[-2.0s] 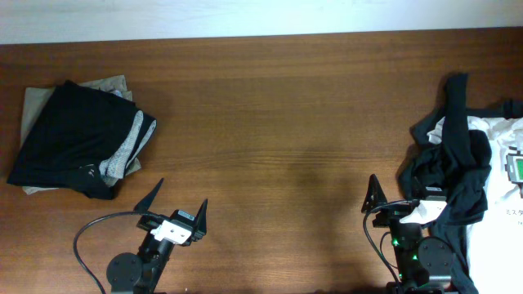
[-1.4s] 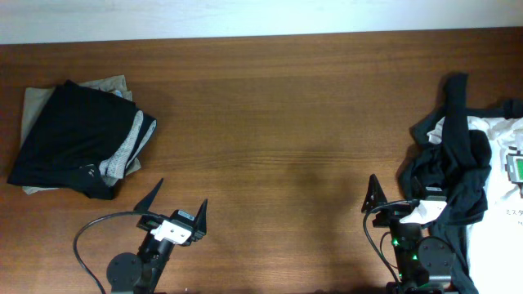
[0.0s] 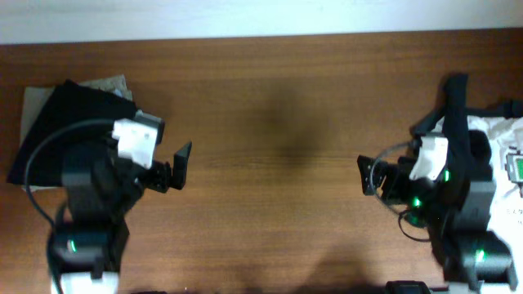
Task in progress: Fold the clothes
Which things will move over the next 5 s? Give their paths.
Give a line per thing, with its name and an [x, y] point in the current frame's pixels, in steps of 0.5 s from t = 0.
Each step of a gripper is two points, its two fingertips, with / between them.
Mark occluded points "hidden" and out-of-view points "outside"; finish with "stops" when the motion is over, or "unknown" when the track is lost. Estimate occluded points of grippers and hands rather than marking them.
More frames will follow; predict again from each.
dark green t-shirt: [449, 163] [446, 162] [441, 159] [353, 158] [330, 154] [295, 135] [260, 123] [263, 127] [263, 140] [260, 122] [278, 142]
robot's left gripper: [142, 132]/[188, 147] [159, 113]/[198, 121] [186, 122]/[222, 133] [92, 87]/[143, 85] [251, 144]/[280, 149] [195, 54]/[204, 55] [212, 117]/[245, 121] [210, 163]/[210, 163] [175, 139]/[197, 138] [187, 134]/[213, 135] [186, 133]/[215, 134]
robot's right gripper: [360, 159]/[398, 160] [410, 113]/[441, 135] [457, 157]/[457, 158] [327, 97]/[338, 96] [372, 104]/[405, 110] [371, 103]/[405, 109] [348, 146]/[363, 151] [404, 142]/[404, 142] [372, 127]/[390, 133] [357, 121]/[357, 121] [370, 156]/[387, 160]

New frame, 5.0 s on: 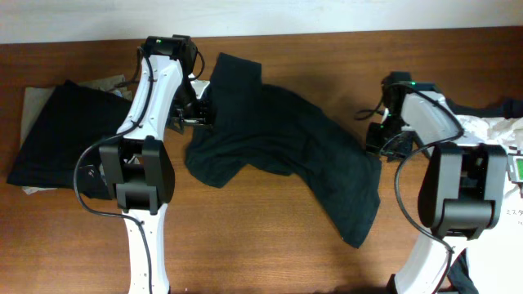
dark green t-shirt: [278, 142] [317, 113] [289, 114] [262, 115] [273, 127] [279, 129] [277, 130] [250, 128] [256, 127] [260, 123] [244, 127]
robot's left gripper: [186, 133]/[215, 134] [191, 127]/[212, 128] [258, 144]/[259, 144] [198, 114]/[210, 113] [198, 87]/[220, 91] [224, 183]/[243, 187] [202, 153]/[202, 153] [172, 129]/[172, 129] [168, 130]/[168, 130] [166, 130]/[166, 130] [153, 130]/[155, 130]
robot's right gripper: [370, 156]/[387, 160] [420, 54]/[450, 65] [396, 100]/[436, 116] [342, 133]/[367, 142] [368, 114]/[368, 114] [357, 138]/[394, 149] [356, 145]/[393, 156] [325, 167]/[344, 172] [346, 143]/[365, 148] [359, 134]/[359, 134] [326, 135]/[343, 136]

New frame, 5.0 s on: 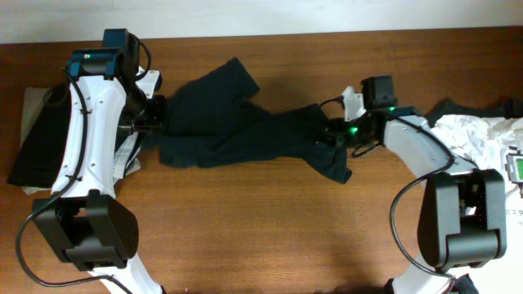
dark green t-shirt: [244, 127] [237, 129] [241, 129] [256, 127] [256, 127] [257, 126] [263, 125] [265, 125] [279, 129] [290, 137] [287, 141]
robot's left gripper: [153, 130]/[155, 130] [153, 131]/[169, 131] [158, 130]/[178, 130] [201, 179]/[218, 179] [194, 156]/[210, 157] [193, 167]/[193, 167] [196, 168]/[212, 174] [202, 163]/[211, 167] [197, 162]/[197, 162] [98, 118]/[98, 118] outside
robot's right gripper: [326, 135]/[343, 136] [328, 139]/[328, 139] [323, 146]/[323, 146] [357, 119]/[357, 119] [357, 121]/[357, 121] [357, 124]/[357, 124] [357, 125]/[357, 125] [357, 125]/[357, 125] [371, 124]/[371, 124] [429, 103]/[430, 103] [423, 20]/[423, 20]

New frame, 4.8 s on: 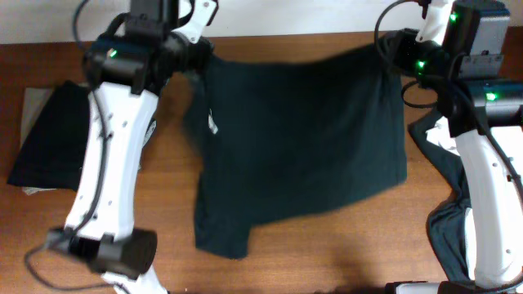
dark green t-shirt: [291, 145] [280, 135] [281, 142] [283, 150] [277, 149] [270, 148] [271, 149] stops
robot's left gripper: [196, 45]/[196, 45] [191, 97]/[192, 97] [185, 182]/[206, 188] [234, 142]/[247, 151] [233, 150]/[233, 150] [150, 160]/[167, 164] [232, 114]/[248, 124] [212, 117]/[212, 117] [148, 104]/[176, 114] [158, 189]/[184, 189] [187, 209]/[187, 209]
robot's right gripper: [388, 35]/[388, 36] [389, 104]/[390, 104] [362, 175]/[382, 178] [362, 119]/[382, 121] [381, 108]/[409, 110] [356, 158]/[368, 161] [372, 175]/[372, 175] [372, 175]/[372, 175] [379, 178]/[388, 182] [391, 162]/[416, 174] [381, 172]/[405, 184]

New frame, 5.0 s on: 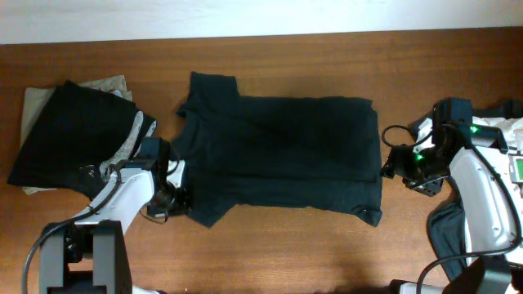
dark green t-shirt: [273, 152] [267, 157] [268, 150] [268, 144] [267, 141] [274, 147] [273, 152] [267, 157] [266, 170] [266, 174] [265, 175]
robot's left gripper: [187, 209]/[187, 209] [167, 225]/[167, 225] [152, 221]/[152, 221] [172, 139]/[184, 138] [175, 182]/[175, 182] [155, 186]/[162, 184] [176, 183]/[176, 183] [160, 176]/[160, 176] [151, 197]/[161, 195] [202, 94]/[224, 101] [215, 102]/[215, 102]
robot's right gripper: [381, 172]/[405, 184] [358, 217]/[372, 228] [386, 214]/[386, 214] [371, 157]/[387, 168] [369, 187]/[382, 197] [388, 201]/[400, 210] [380, 209]/[397, 224] [361, 211]/[375, 222] [381, 219]/[397, 229] [398, 134]/[423, 148] [399, 127]/[422, 140]

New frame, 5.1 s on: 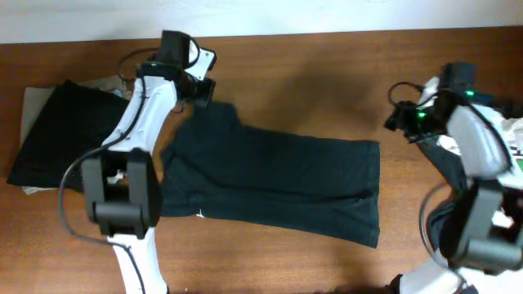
dark green t-shirt: [265, 176] [266, 176] [277, 180] [290, 181] [278, 180] [271, 180] [273, 181] [255, 169] [233, 154] [226, 161] [222, 164]
robot's left gripper: [208, 95]/[208, 95] [198, 83]/[198, 83] [190, 187]/[191, 188] [183, 161]/[216, 163] [179, 148]/[213, 151] [177, 160]/[210, 161] [220, 173]/[238, 172] [227, 141]/[237, 143] [216, 165]/[242, 168] [203, 154]/[203, 154] [176, 183]/[213, 186]
robot's right gripper: [389, 123]/[410, 135] [390, 125]/[391, 125] [393, 187]/[399, 190] [375, 196]/[376, 197] [321, 164]/[321, 164] [306, 168]/[307, 168] [310, 160]/[310, 160] [310, 161]/[310, 161] [306, 154]/[309, 154] stops

